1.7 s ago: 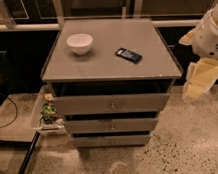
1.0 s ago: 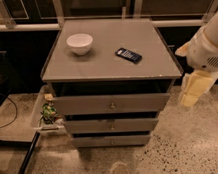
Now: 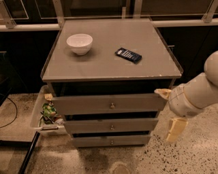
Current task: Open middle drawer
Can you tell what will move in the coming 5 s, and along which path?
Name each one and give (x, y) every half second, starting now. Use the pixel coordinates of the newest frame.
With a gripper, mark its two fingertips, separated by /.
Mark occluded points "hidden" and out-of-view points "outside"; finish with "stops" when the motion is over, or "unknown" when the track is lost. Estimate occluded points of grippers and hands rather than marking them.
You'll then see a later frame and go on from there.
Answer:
robot gripper: (155, 91)/(170, 142) (153, 90)/(170, 142) (148, 99)/(163, 148) (141, 111)/(153, 156) (135, 119)/(146, 161) (135, 119)/(145, 160) (136, 118)/(143, 157) (139, 115)/(143, 150) (138, 115)/(143, 150) (138, 116)/(143, 149) (138, 114)/(141, 146)

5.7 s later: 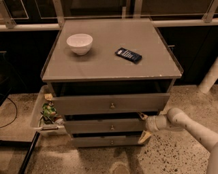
gray drawer with metal knob: (111, 123) (111, 124) (111, 124) (111, 125) (111, 125) (111, 126) (111, 128) (111, 131) stops
robot gripper: (138, 112)/(139, 143) (136, 115)/(137, 137) (135, 117)/(135, 131) (134, 119)/(134, 127) (134, 119)/(134, 128) (134, 120)/(134, 129) (137, 126)/(138, 133) (143, 134)/(145, 139) (146, 135)/(149, 147) (147, 128)/(153, 156) (149, 123)/(155, 159)

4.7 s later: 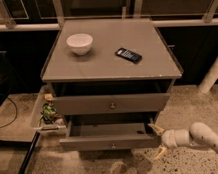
gray drawer with metal knob: (111, 132) (111, 132) (111, 132) (111, 132) (111, 133) (111, 134) (111, 134) (111, 134) (111, 134) (111, 135) (111, 137)
robot gripper: (148, 124)/(155, 159) (147, 123)/(154, 159) (144, 124)/(150, 159) (143, 128)/(147, 154) (142, 132)/(143, 150) (141, 135)/(141, 146) (141, 135)/(141, 146) (141, 134)/(142, 148) (142, 131)/(144, 154) (144, 132)/(148, 159) (149, 140)/(153, 160)

